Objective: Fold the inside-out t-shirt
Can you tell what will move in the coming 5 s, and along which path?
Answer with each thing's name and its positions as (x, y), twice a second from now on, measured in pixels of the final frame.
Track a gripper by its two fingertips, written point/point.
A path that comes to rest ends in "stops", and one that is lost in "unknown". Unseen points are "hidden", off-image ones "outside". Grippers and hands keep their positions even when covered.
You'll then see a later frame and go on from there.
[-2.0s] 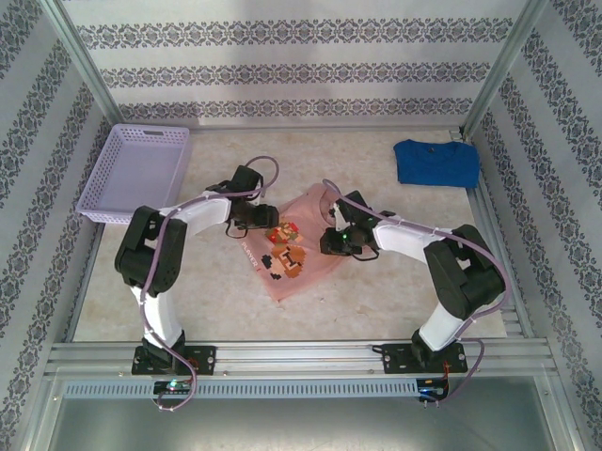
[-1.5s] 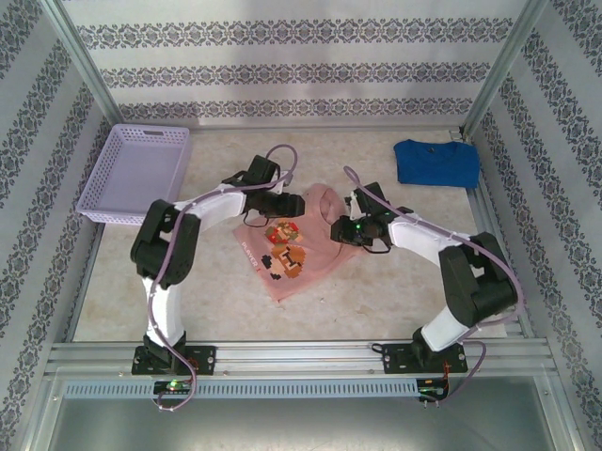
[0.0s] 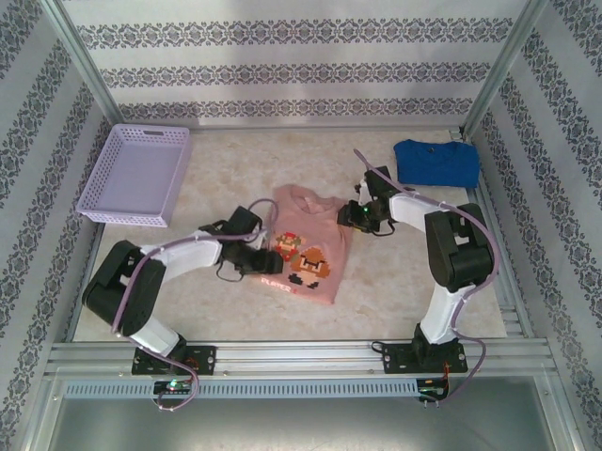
pink printed t-shirt: (304, 244) (303, 246) (303, 246) (303, 246) (301, 247) (301, 244) (301, 210) (298, 163) (299, 170) (304, 215) (306, 231)
robot's left gripper: (264, 270)/(280, 270) (249, 221)/(268, 218) (260, 204)/(279, 202) (268, 205)/(279, 204) (276, 206)/(279, 206) (272, 206)/(273, 206) (266, 189)/(266, 189) (257, 97)/(258, 97) (262, 201)/(262, 201) (270, 217)/(271, 217) (272, 207)/(272, 207)
robot's right gripper: (340, 223)/(350, 226) (343, 201)/(360, 204) (338, 207)/(356, 211) (336, 206)/(349, 209) (330, 205)/(335, 207) (332, 201)/(333, 201) (328, 180)/(329, 180) (331, 95)/(332, 95) (329, 197)/(330, 198) (339, 219)/(340, 219) (340, 214)/(341, 214)

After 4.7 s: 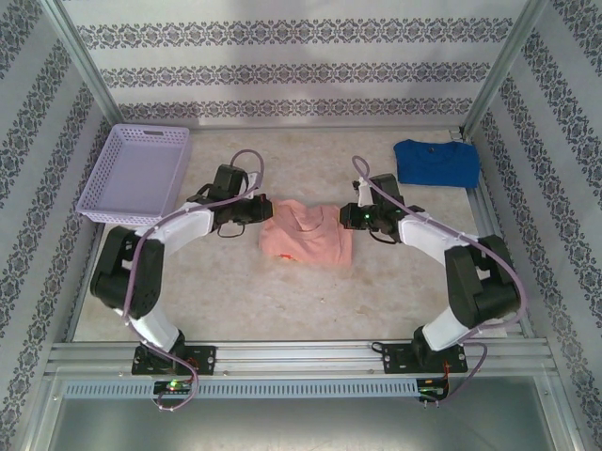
pink printed t-shirt: (307, 233) (306, 230) (306, 226) (306, 225) (309, 217) (343, 186) (396, 158) (425, 151) (436, 153) stops
robot's left gripper: (272, 211)/(272, 211) (272, 209)/(276, 209) (250, 195)/(273, 193) (240, 205)/(265, 202) (238, 213)/(262, 210) (228, 214)/(253, 211) (227, 216)/(253, 213) (229, 218)/(254, 215) (234, 218)/(259, 215) (234, 218)/(259, 216) (190, 207)/(225, 203)
robot's right gripper: (341, 216)/(342, 216) (340, 216)/(343, 217) (349, 213)/(368, 217) (331, 230)/(351, 236) (328, 220)/(328, 221) (366, 176)/(368, 176) (423, 137)/(425, 136) (457, 131)/(459, 131) (469, 135)/(480, 132) (460, 144)/(476, 139) (382, 183)/(417, 177)

